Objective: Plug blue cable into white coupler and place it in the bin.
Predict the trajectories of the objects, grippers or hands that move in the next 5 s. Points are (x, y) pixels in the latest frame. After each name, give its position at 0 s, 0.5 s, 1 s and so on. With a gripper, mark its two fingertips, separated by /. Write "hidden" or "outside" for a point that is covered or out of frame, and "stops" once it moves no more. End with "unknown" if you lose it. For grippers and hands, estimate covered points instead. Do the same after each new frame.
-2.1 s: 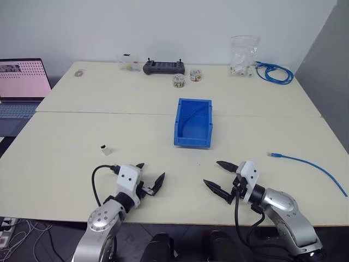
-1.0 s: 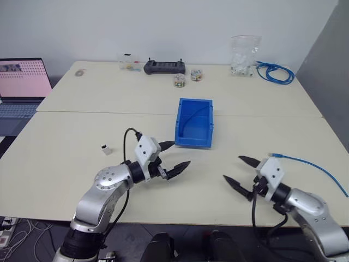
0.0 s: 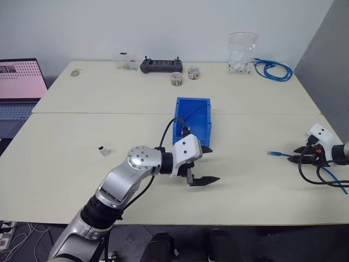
short blue ethernet cable: (311, 164) (304, 171) (252, 175) (212, 172) (212, 172) (212, 172) (212, 172) (216, 167) (236, 144) (255, 125) (260, 123)
left gripper: (213, 151)/(220, 179) (213, 153)/(219, 181) (167, 170)/(174, 195) (149, 171)/(156, 195) (156, 157)/(164, 179) (170, 159)/(175, 181) (176, 165)/(178, 180) (179, 169)/(180, 175) (193, 156)/(195, 160) (198, 152)/(200, 156) (200, 153)/(202, 157)
right gripper: (293, 151)/(287, 158) (284, 158)/(284, 160) (231, 168)/(230, 170) (191, 166)/(191, 171) (200, 153)/(198, 170) (211, 173)/(208, 191) (211, 169)/(207, 188) (212, 171)/(209, 191) (207, 173)/(205, 191) (206, 149)/(202, 162) (201, 145)/(199, 153)

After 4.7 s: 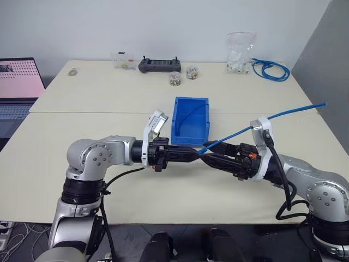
short blue ethernet cable: (257, 123) (261, 122) (263, 121) (264, 122) (263, 124) (262, 124) (262, 124) (262, 124) (261, 129) (259, 137) (257, 145)
white coupler: hidden hidden hidden hidden hidden (108, 148) (108, 148) hidden hidden hidden (185, 185)
left gripper: (198, 152)/(200, 157) (201, 153)/(204, 158) (203, 153)/(205, 158) (193, 150)/(198, 163) (135, 153)/(154, 159) (94, 152)/(122, 151) (96, 147)/(121, 145) (100, 149)/(114, 146) (121, 157)/(128, 157) (153, 169)/(158, 175) (186, 181)/(189, 192)
right gripper: (202, 144)/(199, 156) (200, 146)/(199, 152) (201, 147)/(199, 151) (208, 144)/(206, 146) (211, 143)/(210, 145) (212, 142)/(211, 145) (212, 142)/(210, 145) (212, 143)/(210, 146) (211, 149)/(210, 152) (211, 158)/(210, 162) (210, 167)/(209, 172)

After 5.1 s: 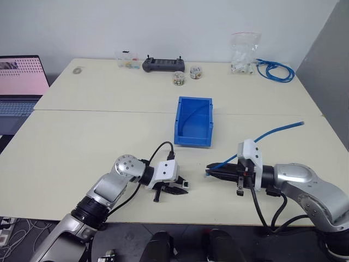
short blue ethernet cable: (252, 144) (228, 148) (216, 152) (213, 154) (210, 156) (206, 157) (205, 158) (206, 157) (218, 114) (210, 92) (193, 100)
white coupler: (185, 185) (186, 185) (187, 185) (187, 185) (187, 185) (188, 186) (188, 186) (187, 186) (191, 152) (192, 129) (194, 131)
left gripper: (186, 181)/(189, 192) (187, 181)/(189, 193) (187, 181)/(189, 192) (187, 181)/(189, 192) (187, 181)/(190, 192) (188, 182)/(190, 193) (188, 182)/(191, 193) (188, 180)/(190, 193) (171, 158)/(178, 177) (163, 143)/(173, 165) (162, 136)/(173, 157)
right gripper: (207, 166)/(206, 171) (194, 171)/(194, 176) (187, 173)/(187, 179) (186, 175)/(185, 180) (186, 176)/(186, 181) (185, 177)/(186, 182) (185, 177)/(185, 182) (185, 180)/(185, 184) (191, 142)/(190, 146) (194, 110)/(192, 117) (201, 93)/(196, 110)

